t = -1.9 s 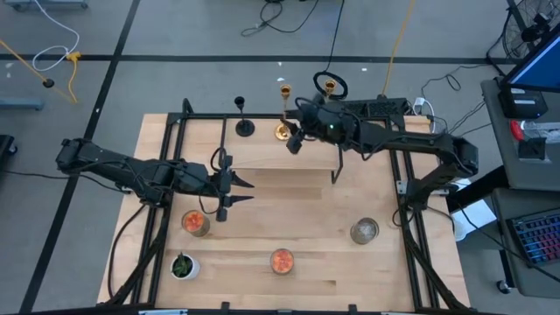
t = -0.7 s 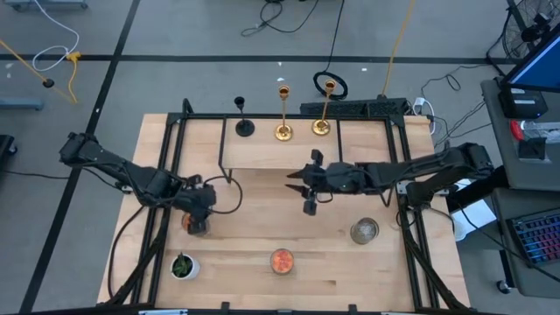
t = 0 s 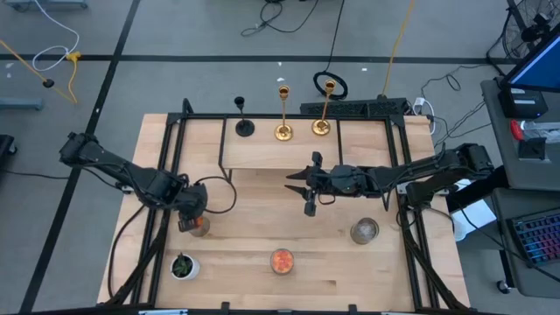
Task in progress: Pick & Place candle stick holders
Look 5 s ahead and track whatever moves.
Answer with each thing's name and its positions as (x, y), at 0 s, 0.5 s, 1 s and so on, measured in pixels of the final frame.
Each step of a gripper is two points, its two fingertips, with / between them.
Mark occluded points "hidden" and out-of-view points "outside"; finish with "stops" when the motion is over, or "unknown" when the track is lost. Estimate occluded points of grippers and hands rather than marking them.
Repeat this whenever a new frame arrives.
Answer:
glass jar with orange candle: (195, 223) (197, 224) (207, 225) (224, 210) (238, 179) (245, 156) (243, 149) (240, 148) stops
robot's left gripper: (191, 203)/(192, 211) (189, 210)/(190, 213) (201, 212)/(201, 212) (217, 199)/(217, 199) (235, 170)/(235, 170) (236, 139)/(236, 139) (234, 138)/(234, 138) (231, 138)/(231, 138) (229, 135)/(229, 135) (230, 133)/(231, 134) (232, 130)/(234, 133)

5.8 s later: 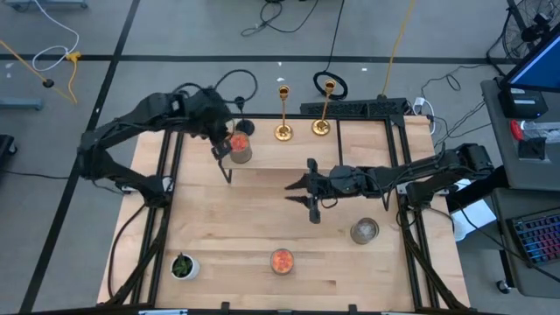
glass jar with orange candle: (282, 261) (282, 261) (282, 261) (282, 261) (282, 261) (285, 256) (292, 248) (298, 240) (307, 209) (319, 162) (324, 148)
robot's left gripper: (227, 129)/(229, 134) (223, 136)/(225, 142) (229, 168)/(230, 173) (234, 179)/(235, 184) stops
robot's right gripper: (285, 196)/(285, 188) (283, 228)/(282, 216) (283, 245)/(282, 234) (286, 251)/(285, 240) (283, 254)/(283, 244) (284, 255)/(285, 244) (288, 247)/(288, 243) (294, 238)/(294, 238) (309, 195)/(309, 194) (326, 146)/(326, 146) (331, 135)/(331, 135)

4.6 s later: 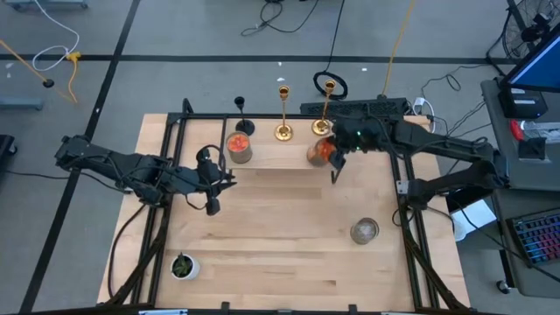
glass jar with grey candle: (364, 231) (364, 231) (364, 231) (364, 231) (364, 231) (364, 231) (364, 231) (366, 234) (341, 238) (314, 221) (300, 189)
robot's right gripper: (327, 140)/(327, 140) (329, 134)/(329, 134) (328, 135)/(329, 134) (323, 131)/(325, 128) (323, 142)/(325, 136) (349, 196)/(350, 188) (374, 221)/(379, 215) (376, 226)/(380, 222) (358, 231)/(358, 231) (318, 216)/(318, 216) (285, 176)/(285, 176)

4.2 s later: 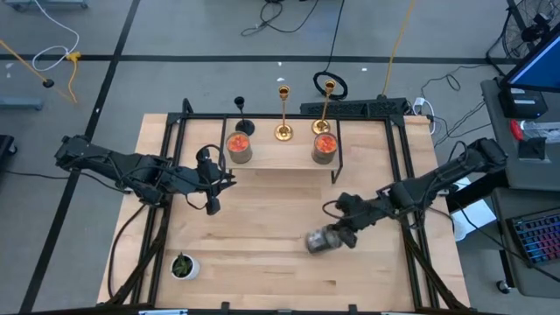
glass jar with grey candle: (323, 240) (309, 208) (295, 176) (283, 150) (283, 150) (284, 149) (289, 145) stops
robot's left gripper: (235, 177)/(236, 182) (235, 177)/(236, 182) (235, 177)/(236, 182) (235, 177)/(236, 182) (235, 177)/(236, 182) (235, 177)/(236, 182) (235, 177)/(236, 182) (248, 173)/(250, 178) (279, 156)/(281, 161) (278, 146)/(281, 150) (279, 147)/(282, 151)
robot's right gripper: (335, 229)/(335, 229) (306, 204)/(306, 204) (285, 157)/(285, 157) (298, 138)/(298, 138) (300, 138)/(300, 138) (294, 140)/(295, 139) (301, 134)/(302, 133) (304, 135)/(304, 135) (305, 138)/(305, 138) (300, 138)/(300, 138) (297, 135)/(297, 135)

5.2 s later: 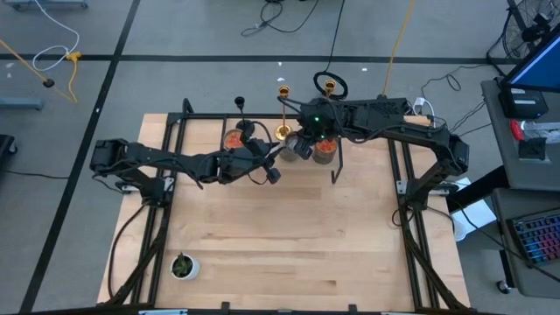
robot's left gripper: (279, 146)/(282, 151) (279, 147)/(282, 151) (279, 147)/(282, 152) (273, 146)/(275, 151) (252, 156)/(254, 161) (249, 156)/(251, 162) (249, 156)/(251, 162) (249, 156)/(251, 162) (249, 156)/(251, 162) (249, 156)/(251, 162) (241, 156)/(242, 162)
robot's right gripper: (297, 134)/(297, 134) (295, 135)/(297, 132) (291, 134)/(293, 131) (301, 164)/(302, 156) (302, 173)/(308, 161) (296, 168)/(303, 157) (298, 159)/(306, 149) (295, 159)/(302, 149) (287, 164)/(291, 152) (290, 152)/(295, 140) (295, 165)/(298, 151)

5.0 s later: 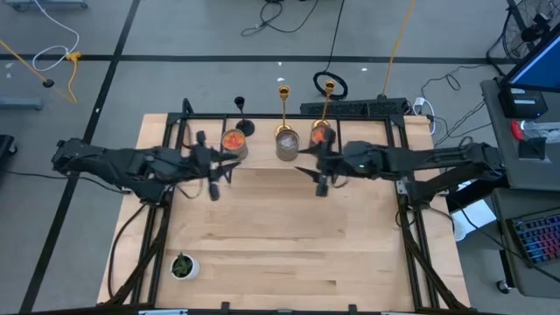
robot's left gripper: (241, 156)/(242, 162) (207, 157)/(207, 158) (206, 165)/(206, 166) (202, 169)/(202, 169) (205, 182)/(205, 183) (213, 189)/(213, 191) (215, 192)/(215, 193) stops
robot's right gripper: (295, 165)/(298, 151) (327, 168)/(327, 167) (346, 175)/(346, 175) (349, 179)/(349, 179) (352, 186)/(352, 186) (353, 187)/(353, 187) (352, 180)/(352, 179) stops

